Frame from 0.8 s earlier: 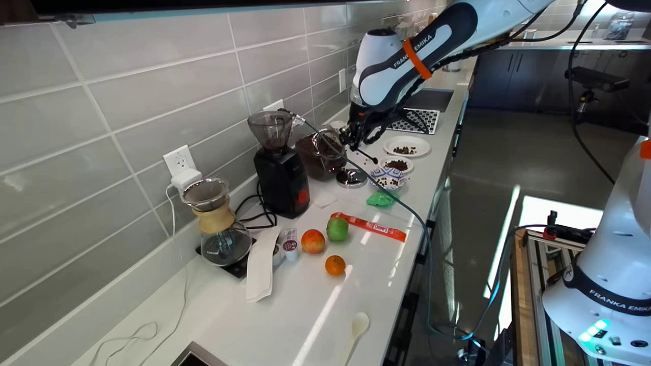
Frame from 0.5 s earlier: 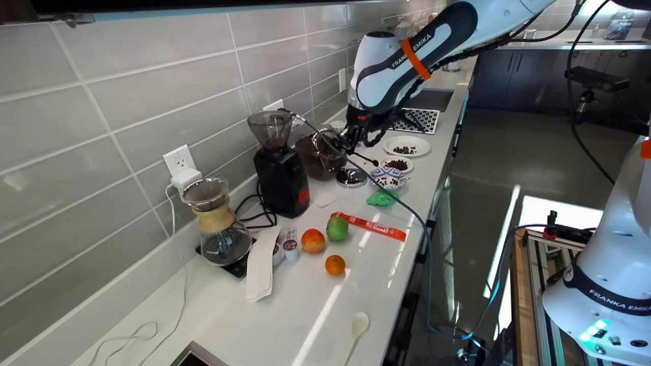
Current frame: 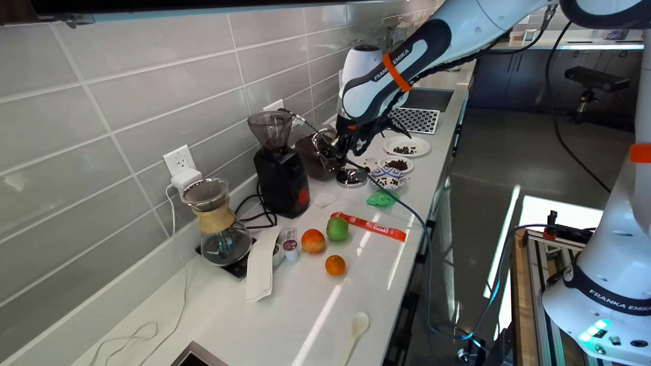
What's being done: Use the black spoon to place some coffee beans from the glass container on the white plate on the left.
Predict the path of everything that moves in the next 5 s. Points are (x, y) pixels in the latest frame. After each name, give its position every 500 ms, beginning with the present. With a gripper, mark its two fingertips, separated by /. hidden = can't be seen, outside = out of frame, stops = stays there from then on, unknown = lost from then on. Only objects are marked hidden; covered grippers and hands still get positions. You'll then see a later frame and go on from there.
black spoon: (349, 161) (336, 168) (325, 176) (322, 179) (322, 181) (325, 184) (328, 187) stops
gripper: (341, 161)/(340, 162) (328, 170)/(327, 171) (320, 175)/(319, 176) (318, 177)/(317, 177) (317, 180)/(316, 181) (322, 178)/(315, 183) (331, 171)/(315, 181) (336, 171)/(317, 181) (332, 182)/(320, 188) (335, 181)/(328, 184) (371, 145)/(351, 153)

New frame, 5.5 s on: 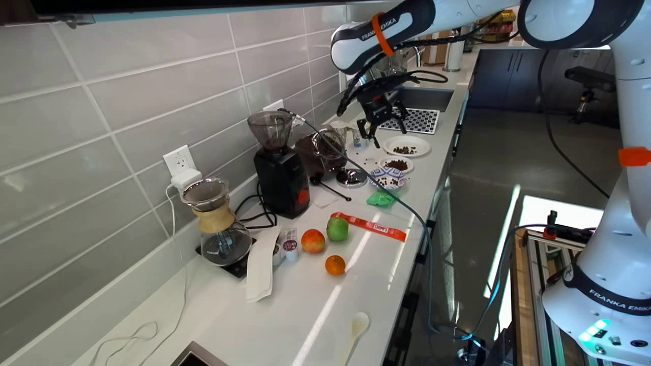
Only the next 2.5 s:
gripper: (405, 133)/(381, 147) (432, 121)/(407, 135) (429, 117)/(404, 127) (421, 118)/(400, 124) (419, 117)/(401, 124) (414, 114)/(401, 124)

